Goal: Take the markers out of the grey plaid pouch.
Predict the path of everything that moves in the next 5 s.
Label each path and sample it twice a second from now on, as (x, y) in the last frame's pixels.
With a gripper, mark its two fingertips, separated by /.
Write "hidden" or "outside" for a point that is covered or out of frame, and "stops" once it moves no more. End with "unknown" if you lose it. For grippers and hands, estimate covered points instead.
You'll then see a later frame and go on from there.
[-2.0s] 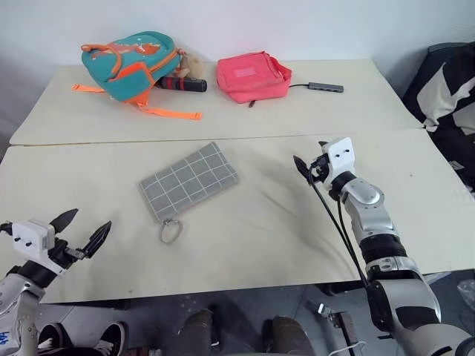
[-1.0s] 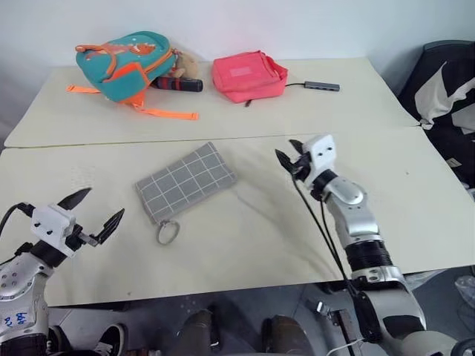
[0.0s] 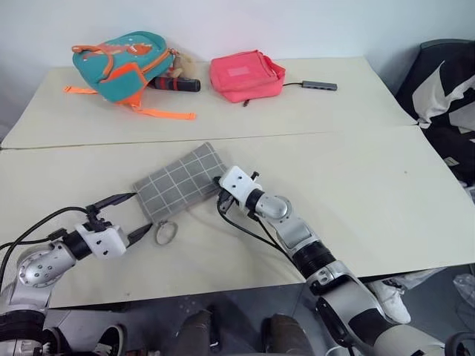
grey plaid pouch: (183, 183) (194, 176) (188, 177) (183, 178) (191, 177) (195, 176) (198, 174) (211, 177) (229, 179) (232, 181) (225, 187)
left gripper: (137, 193)/(153, 223) (154, 182)/(165, 212) (151, 188)/(164, 218) (142, 185)/(151, 215) (150, 177)/(159, 205) (165, 177)/(168, 200) (174, 190)/(172, 196) (186, 193)/(183, 199) (202, 193)/(198, 200) (205, 196)/(201, 202) (196, 202)/(193, 209)
right gripper: (214, 179)/(225, 172) (220, 177)/(230, 170) (220, 164)/(226, 153) (209, 183)/(219, 167) (213, 180)/(223, 165) (215, 178)/(225, 164) (214, 179)/(225, 164) (211, 197)/(225, 181) (202, 225)/(213, 215) (208, 217)/(213, 212) (247, 208)/(251, 204)

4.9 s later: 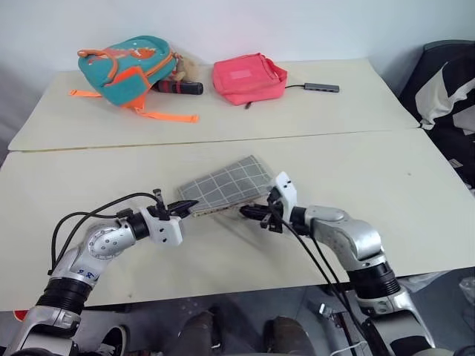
grey plaid pouch: (226, 186) (220, 188) (225, 190) (229, 188) (236, 187) (243, 188) (249, 191) (250, 193) (251, 195) (253, 196) (256, 193)
left gripper: (199, 201)/(195, 208) (186, 207)/(183, 214) (190, 206)/(186, 213) (195, 201)/(191, 208) (202, 197)/(198, 205) (212, 199)/(209, 207) (220, 201)/(217, 209) (222, 200)/(218, 208) (223, 198)/(219, 206) (223, 197)/(219, 205) (217, 194)/(218, 201)
right gripper: (239, 211)/(243, 207) (281, 197)/(283, 194) (279, 190)/(288, 176) (255, 194)/(262, 183) (240, 195)/(247, 190) (238, 196)/(249, 185) (237, 197)/(252, 182) (239, 199)/(253, 185) (240, 201)/(253, 188) (241, 202)/(253, 191) (238, 198)/(244, 193)

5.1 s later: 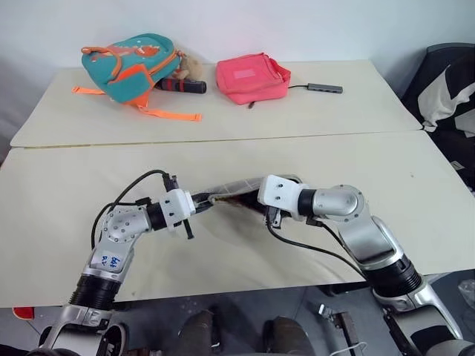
grey plaid pouch: (257, 192) (259, 188) (258, 190) (259, 187) (257, 183) (248, 186) (243, 186) (245, 186) (247, 186) (251, 189) (255, 191)
black marker with red cap: hidden (255, 202) (249, 201) (241, 202) (251, 212) (268, 193) (318, 168) (337, 184) (334, 184) hidden (335, 184)
left gripper: (215, 193)/(217, 200) (215, 194)/(217, 202) (215, 196)/(219, 203) (215, 195)/(218, 201) (211, 183)/(215, 191) (202, 186)/(207, 193) (195, 191)/(200, 198) (197, 192)/(201, 198) (199, 192)/(203, 199) (205, 192)/(209, 199) (214, 193)/(217, 200)
right gripper: (237, 197)/(242, 193) (240, 202)/(243, 197) (237, 202)/(240, 195) (231, 205)/(235, 194) (244, 218)/(248, 206) (259, 199)/(262, 186) (311, 173)/(318, 163) (328, 189)/(339, 176) (297, 192)/(311, 171) (250, 194)/(259, 175) (236, 195)/(246, 187)

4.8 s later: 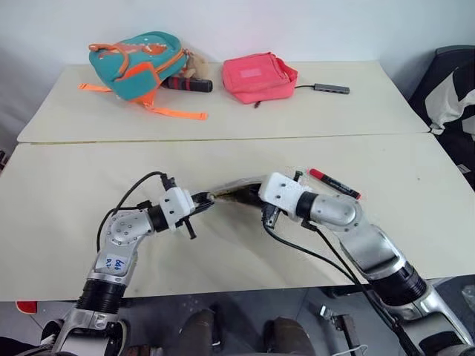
grey plaid pouch: (256, 191) (254, 191) (253, 189) (253, 185) (249, 185) (251, 183) (248, 182) (235, 179) (229, 178) (177, 149) (131, 148)
green highlighter marker: hidden hidden hidden hidden hidden hidden (257, 187) (303, 196) (321, 195) stops
left gripper: (212, 193)/(216, 200) (216, 192)/(220, 200) (218, 191)/(222, 200) (219, 191)/(223, 201) (220, 192)/(223, 202) (212, 188)/(216, 197) (204, 186)/(207, 195) (190, 184)/(194, 193) (184, 185)/(189, 193) (148, 168)/(153, 171) (111, 172)/(115, 172)
right gripper: (235, 195)/(243, 188) (237, 195)/(249, 185) (238, 192)/(252, 179) (235, 189)/(249, 174) (234, 188)/(245, 177) (240, 191)/(247, 179) (250, 190)/(253, 176) (300, 201)/(305, 189) (303, 196)/(313, 179) (283, 188)/(297, 167) (275, 186)/(290, 165)

